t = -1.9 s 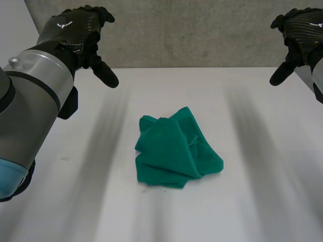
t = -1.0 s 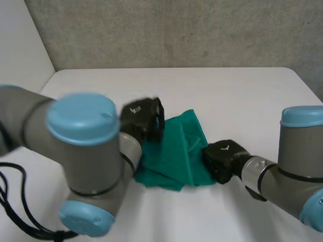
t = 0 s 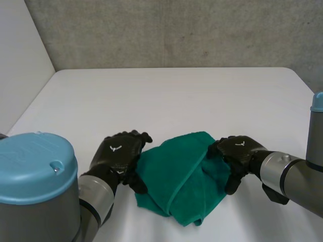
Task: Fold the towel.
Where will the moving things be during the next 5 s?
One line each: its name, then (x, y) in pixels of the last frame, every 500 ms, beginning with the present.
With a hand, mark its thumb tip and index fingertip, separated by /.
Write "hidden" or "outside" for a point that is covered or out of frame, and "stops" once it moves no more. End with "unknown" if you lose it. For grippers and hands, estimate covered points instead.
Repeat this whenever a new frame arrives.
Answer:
green towel: (183, 176) (184, 176) (184, 162) (182, 89) (154, 136) (154, 136) (155, 135) (160, 130) (166, 125) (161, 132) (159, 132)
left robot hand: (143, 191)/(149, 140) (145, 182)/(149, 152) (138, 159)/(141, 146) (100, 83)/(104, 71) (104, 149)/(108, 126) (108, 166)/(111, 118) (97, 177)/(95, 141) (70, 140)/(75, 126) (78, 120)/(83, 106) (82, 148)/(89, 134) (70, 158)/(74, 140)
right robot hand: (229, 191)/(210, 155) (224, 175)/(212, 150) (226, 147)/(219, 131) (253, 71)/(244, 54) (250, 121)/(240, 109) (249, 133)/(240, 120) (258, 134)/(249, 121) (275, 132)/(262, 120) (275, 110)/(264, 101) (264, 141)/(254, 131) (277, 149)/(266, 138)

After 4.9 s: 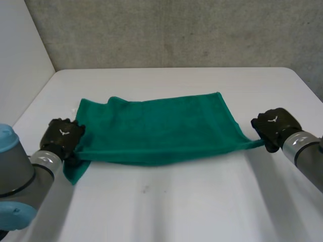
green towel: (159, 132) (160, 131) (160, 129) (124, 83) (101, 103) (77, 85) (67, 83) (81, 93) (109, 121) (134, 151) (136, 154)
left robot hand: (75, 162)/(79, 144) (49, 140)/(55, 124) (33, 116)/(40, 101) outside (42, 53)/(51, 34) outside outside outside outside (40, 121)/(48, 106) (42, 127)/(50, 113)
right robot hand: (272, 149)/(262, 138) (296, 148)/(283, 137) (311, 132)/(295, 119) outside (246, 116)/(230, 77) (192, 137)/(175, 101) (153, 144)/(139, 123) (179, 105)/(168, 96) (216, 113)/(205, 102) (233, 162)/(219, 146) (235, 177)/(221, 155)

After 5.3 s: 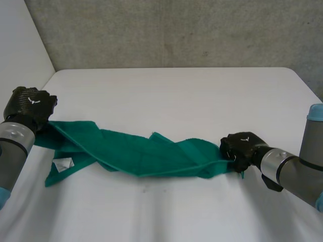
green towel: (136, 153) (152, 131) (168, 123) (178, 32) (163, 124) (163, 120) (167, 131) (174, 150) (171, 138) stops
left robot hand: (41, 129)/(49, 117) (24, 104)/(33, 90) (57, 130)/(66, 117) outside (76, 148)/(82, 133) (65, 143)/(71, 128) (66, 148)/(73, 132) (68, 157)/(77, 138) (85, 122)/(91, 107) (85, 109)/(93, 73) (84, 125)/(91, 82)
right robot hand: (238, 168)/(226, 157) (295, 107)/(274, 93) (276, 126)/(261, 115) outside (254, 155)/(243, 140) (254, 159)/(247, 144) (266, 157)/(254, 144) (281, 155)/(263, 141) (257, 113)/(248, 97) (262, 89)/(253, 47) (260, 143)/(253, 120)

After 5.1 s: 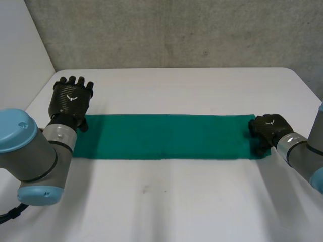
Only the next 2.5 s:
green towel: (169, 137) (202, 139) (193, 140) (180, 142) stops
left robot hand: (84, 129)/(90, 84) (83, 130)/(89, 85) (95, 126)/(102, 80) (125, 133)/(135, 88) (139, 155)/(150, 112) (131, 161)/(143, 114)
right robot hand: (259, 153)/(253, 134) (269, 123)/(258, 105) (201, 118)/(182, 94) (201, 152)/(185, 125) (233, 158)/(219, 131) (228, 138)/(213, 116)

